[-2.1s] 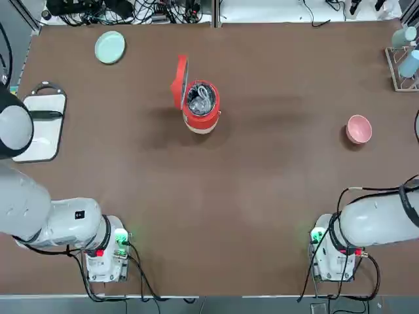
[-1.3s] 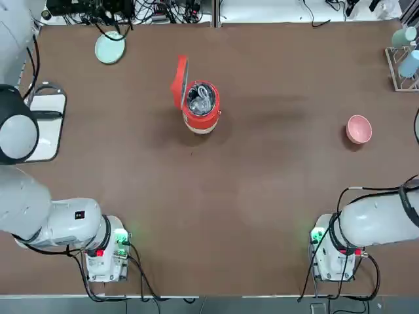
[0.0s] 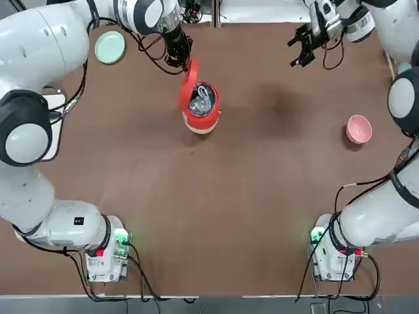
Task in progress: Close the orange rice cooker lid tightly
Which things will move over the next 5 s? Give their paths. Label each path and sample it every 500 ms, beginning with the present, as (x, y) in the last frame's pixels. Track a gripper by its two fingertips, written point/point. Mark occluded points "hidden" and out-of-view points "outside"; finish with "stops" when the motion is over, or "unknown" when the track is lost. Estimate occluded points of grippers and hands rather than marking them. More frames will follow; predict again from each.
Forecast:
orange rice cooker lid: (189, 83) (196, 91) (200, 97) stops
left gripper: (185, 71)/(189, 67) (197, 80)/(200, 77) (200, 94)/(204, 92) (197, 88)/(201, 86) (146, 45)/(152, 43) (109, 22)/(115, 20) outside outside outside outside outside
right gripper: (288, 44)/(291, 65) (259, 70)/(261, 91) (245, 90)/(245, 104) (235, 99)/(235, 112) (230, 100)/(230, 113) (228, 99)/(228, 112) (227, 100)/(226, 113) (226, 100)/(224, 113) (225, 100)/(223, 113) stops

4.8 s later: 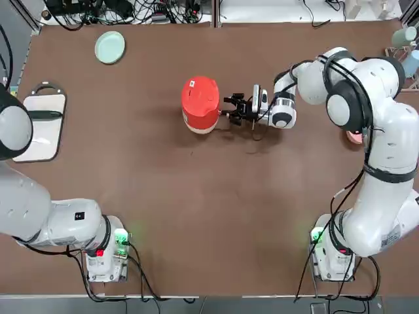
right gripper: (223, 99)/(221, 113) (222, 101)/(221, 112) (221, 103)/(220, 112) (222, 101)/(221, 113) (228, 94)/(225, 113) (233, 84)/(231, 104) (241, 80)/(238, 99) (249, 77)/(247, 94) (257, 82)/(255, 84) (263, 69)/(262, 74) (283, 46)/(299, 48)

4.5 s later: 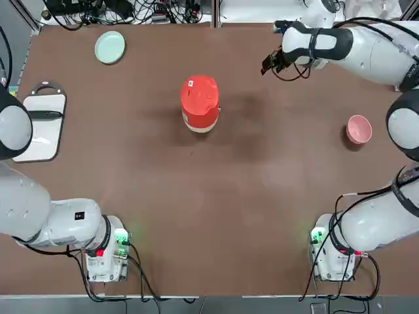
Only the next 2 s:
right gripper: (263, 69)/(262, 74) (283, 46)/(299, 48) (306, 23)/(327, 24) (329, 12)/(353, 12) (348, 9)/(374, 7)

